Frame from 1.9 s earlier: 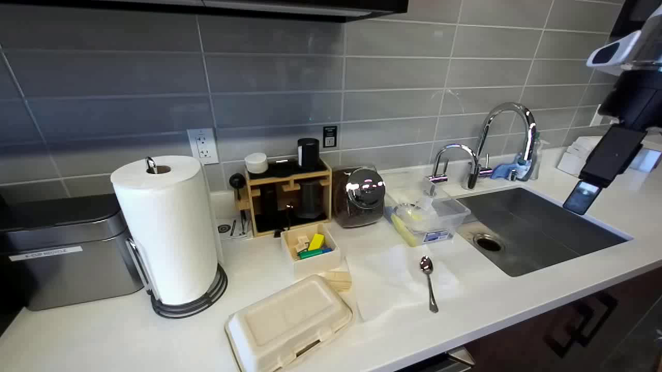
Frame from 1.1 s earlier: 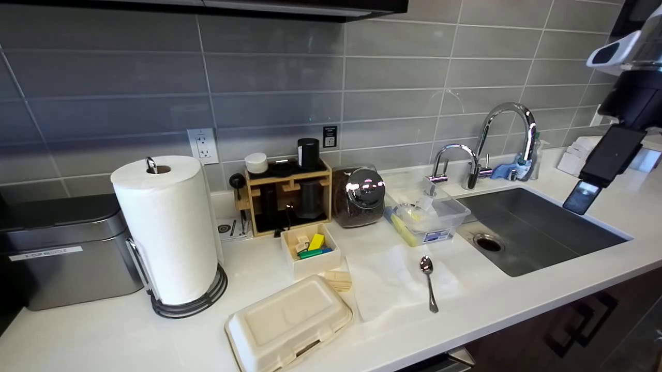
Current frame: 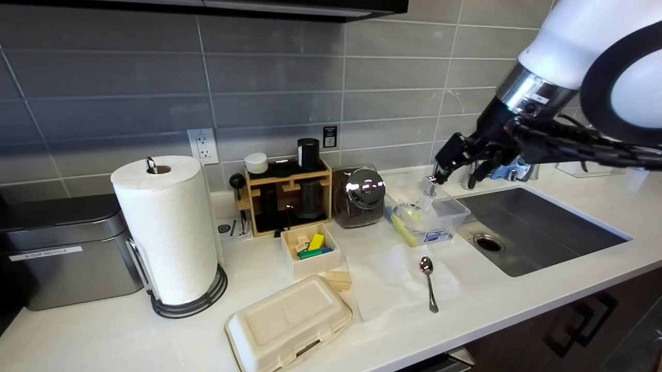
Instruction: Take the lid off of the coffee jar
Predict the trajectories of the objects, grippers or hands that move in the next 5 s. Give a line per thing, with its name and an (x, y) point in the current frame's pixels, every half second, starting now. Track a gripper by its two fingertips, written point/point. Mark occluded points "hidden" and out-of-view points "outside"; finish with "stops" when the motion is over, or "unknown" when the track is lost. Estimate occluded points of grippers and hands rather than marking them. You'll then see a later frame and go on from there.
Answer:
gripper: (476, 178)/(441, 181) (437, 172)/(404, 174) (419, 171)/(388, 174) (397, 173)/(368, 176) (386, 177)/(357, 179) (386, 175)/(357, 177) (387, 177)/(359, 179) (383, 180)/(356, 182) (379, 183)/(353, 185) (381, 184)/(356, 186) (374, 187)/(361, 188)

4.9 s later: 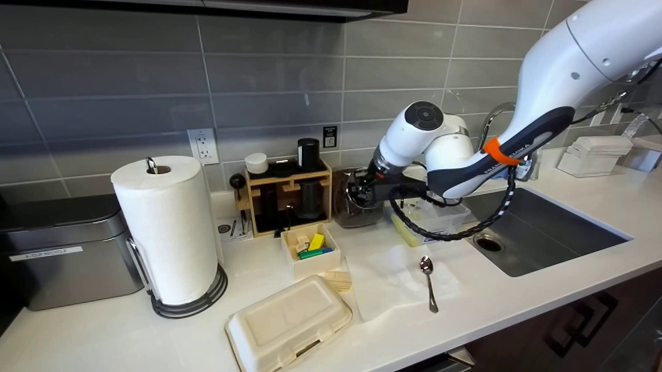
shiny metal jar lid: (365, 189) (365, 189) (365, 189) (364, 185) (361, 176) (349, 192) (336, 204) (327, 209) (320, 215) (318, 221) (315, 226)
gripper: (374, 187)/(361, 188) (374, 187)/(361, 188) (374, 186)/(361, 187) (374, 179)/(361, 181) (372, 170)/(359, 171) (366, 184)/(351, 185) (347, 197)/(332, 198) (346, 198)/(331, 200) (327, 211)/(312, 212) (329, 214)/(316, 217) (324, 218)/(312, 224)

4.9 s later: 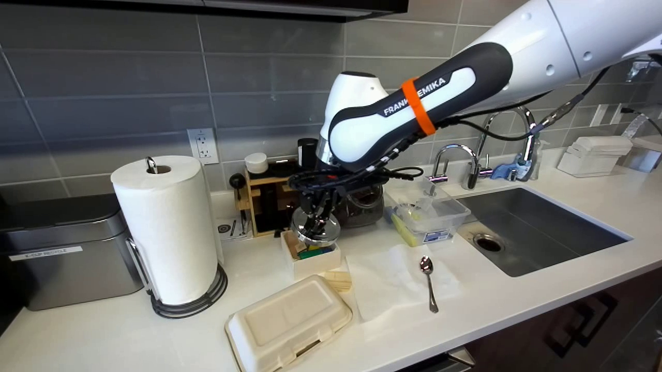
shiny metal jar lid: (316, 225) (315, 229) (314, 233) (313, 237) (313, 237) stops
gripper: (325, 217)/(312, 222) (323, 219)/(311, 225) (322, 223)/(311, 230) (322, 226)/(311, 234) (321, 226)/(310, 234) (320, 226)/(310, 234) (321, 226)/(310, 234) (322, 227)/(311, 234) (321, 228)/(310, 236) stops

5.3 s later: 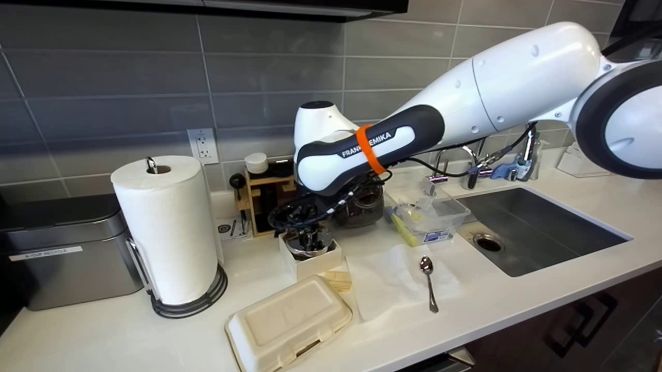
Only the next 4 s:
gripper: (315, 229)/(305, 236) (322, 225)/(302, 240) (320, 215)/(296, 229) (314, 202)/(288, 210) (330, 196)/(303, 200) (382, 189)/(351, 191) (408, 183)/(375, 185) stops

